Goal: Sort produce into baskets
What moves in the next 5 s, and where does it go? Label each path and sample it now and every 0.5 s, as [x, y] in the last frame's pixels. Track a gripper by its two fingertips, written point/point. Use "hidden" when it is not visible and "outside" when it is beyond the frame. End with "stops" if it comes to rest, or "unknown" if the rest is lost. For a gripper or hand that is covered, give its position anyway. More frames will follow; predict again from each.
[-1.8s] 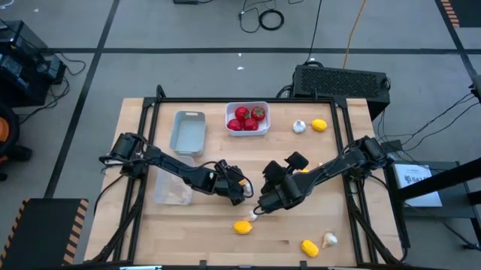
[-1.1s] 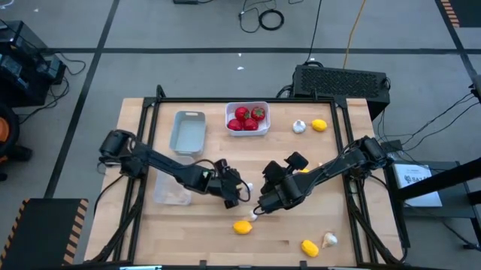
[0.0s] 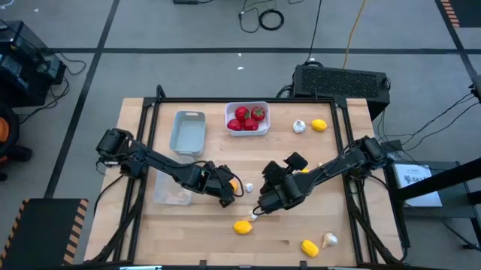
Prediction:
orange-yellow lemon: [231, 185] [221, 190] [213, 194] [213, 194] [213, 194] [213, 194] [213, 194] [213, 194] [213, 195] [213, 192] hidden
robot's left gripper: [226, 177]/[232, 188] [226, 181]/[232, 191] [224, 181]/[226, 194] [206, 172]/[213, 183] [206, 180]/[216, 186] [205, 183]/[215, 189] [208, 186]/[218, 192] [208, 185]/[218, 191] [209, 189]/[218, 196] [212, 189]/[219, 195] [201, 154]/[208, 162]
robot's right gripper: [272, 174]/[284, 160] [271, 174]/[284, 160] [271, 174]/[284, 160] [272, 174]/[283, 160] [273, 173]/[282, 157] [271, 166]/[280, 150] [268, 165]/[276, 149] stops

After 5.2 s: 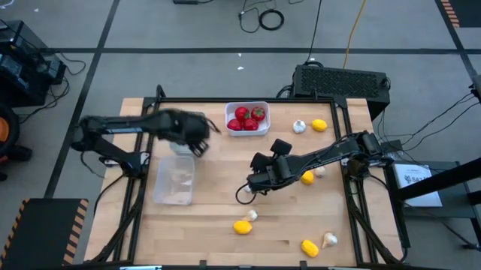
yellow lemon: [307, 177] [307, 177] [307, 177] [307, 177] [307, 177] [307, 177] [307, 177] [307, 177] [307, 177] [303, 178] [284, 183]
robot's left gripper: [189, 135]/[196, 141] [185, 124]/[193, 129] [183, 122]/[193, 129] [197, 136]/[205, 145] [219, 198]/[219, 214] [233, 213]/[232, 228] [238, 215]/[236, 230] [241, 214]/[239, 230] stops
robot's right gripper: [263, 166]/[271, 150] [260, 166]/[268, 150] [262, 168]/[271, 152] [263, 168]/[271, 152] [267, 172]/[275, 155] [270, 175]/[279, 159] [295, 179]/[303, 163] [305, 179]/[316, 166] [302, 182]/[312, 170] [302, 182]/[307, 176] [286, 181]/[290, 176]

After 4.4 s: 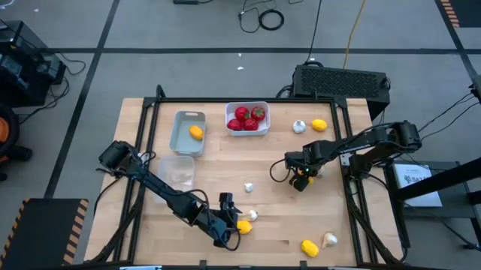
yellow lemon: [307, 177] [288, 182] [270, 188] [262, 191] [262, 194] [262, 197] [254, 193] [244, 187] [216, 157] hidden hidden
robot's left gripper: [242, 213]/[240, 229] [243, 212]/[241, 228] [243, 212]/[241, 228] [254, 200]/[251, 213] [261, 193]/[257, 207] [264, 194]/[260, 207] [263, 196]/[260, 204] [255, 193]/[252, 201] [220, 153]/[220, 161] [186, 127]/[189, 134] [182, 126]/[186, 135]
robot's right gripper: [301, 182]/[308, 174] [294, 181]/[297, 176] [261, 189]/[262, 182] [260, 198]/[259, 190] [261, 202]/[259, 194] [260, 202]/[258, 194] [259, 202]/[257, 194] [257, 198]/[255, 187] [255, 180]/[256, 170] stops

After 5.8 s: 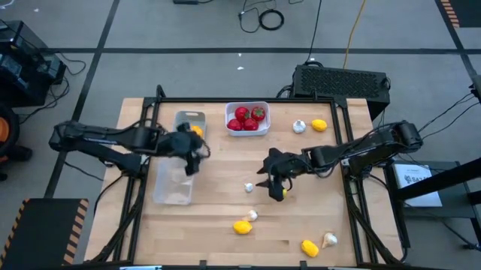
yellow lemon: [310, 248] [310, 248] hidden [310, 248] [310, 248] [310, 248] [310, 249] [310, 249] hidden [230, 152] [201, 129]
robot's left gripper: [205, 142]/[208, 155] [213, 163]/[212, 179] [217, 161]/[217, 177] [217, 161]/[216, 177] [217, 161]/[217, 177] [217, 161]/[217, 177] [217, 161]/[217, 177] [217, 161]/[216, 177] [216, 163]/[215, 179] [196, 146]/[201, 159] [180, 143]/[189, 153]
robot's right gripper: [256, 185]/[256, 174] [268, 227]/[272, 218] [302, 262]/[311, 254] [302, 259]/[309, 250] [306, 253]/[313, 244] [308, 254]/[315, 245] [308, 255]/[314, 245] [307, 255]/[311, 248] [279, 209]/[282, 202] [226, 155]/[228, 148] [202, 127]/[205, 122]

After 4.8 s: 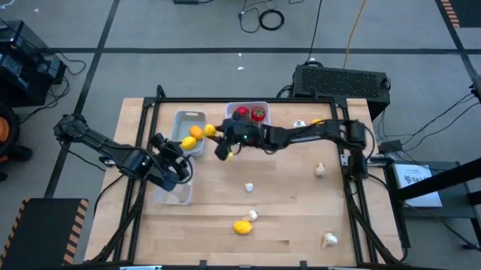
yellow lemon: [210, 130] [192, 127] [188, 126] stops
yellow lemon: [319, 125] [319, 125] hidden hidden [319, 125] [319, 125] [319, 125] [319, 126] [321, 130] [322, 129] [291, 111]
robot's left gripper: [183, 143]/[191, 154] [179, 144]/[188, 155] [179, 145]/[188, 155] [179, 142]/[187, 153] [180, 139]/[188, 150] [182, 138]/[190, 149] [186, 133]/[195, 144] [191, 130]/[199, 141] [193, 131]/[201, 143] stops
robot's right gripper: [209, 136]/[213, 129] [190, 129]/[194, 124] [181, 127]/[188, 118] [209, 123]/[216, 113] [271, 96]/[279, 87] [311, 110]/[319, 103] [317, 129]/[326, 118] [314, 132]/[321, 120] [316, 132]/[322, 125] [322, 136]/[326, 131] [295, 113]/[300, 108]

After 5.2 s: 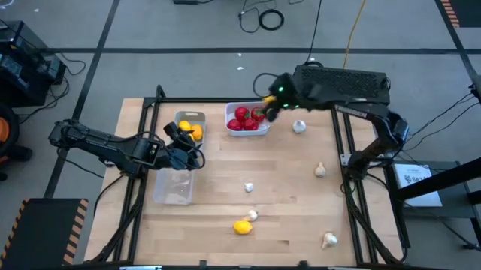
yellow lemon: [271, 100] [242, 118] [214, 135] [197, 145] stops
robot's left gripper: [195, 131]/[202, 143] [174, 117]/[185, 126] [166, 112]/[177, 120] [164, 110]/[175, 117] [164, 111]/[176, 119] [167, 115]/[178, 123] [206, 148]/[209, 161] [199, 149]/[201, 164] stops
robot's right gripper: [268, 105]/[273, 100] [206, 123]/[210, 118] [189, 130]/[193, 125] [186, 135]/[193, 125] [194, 138]/[201, 127] [225, 162]/[229, 150] [249, 229]/[248, 213] [246, 238]/[245, 221] [240, 237]/[239, 220] [237, 241]/[236, 225] [244, 244]/[240, 228]

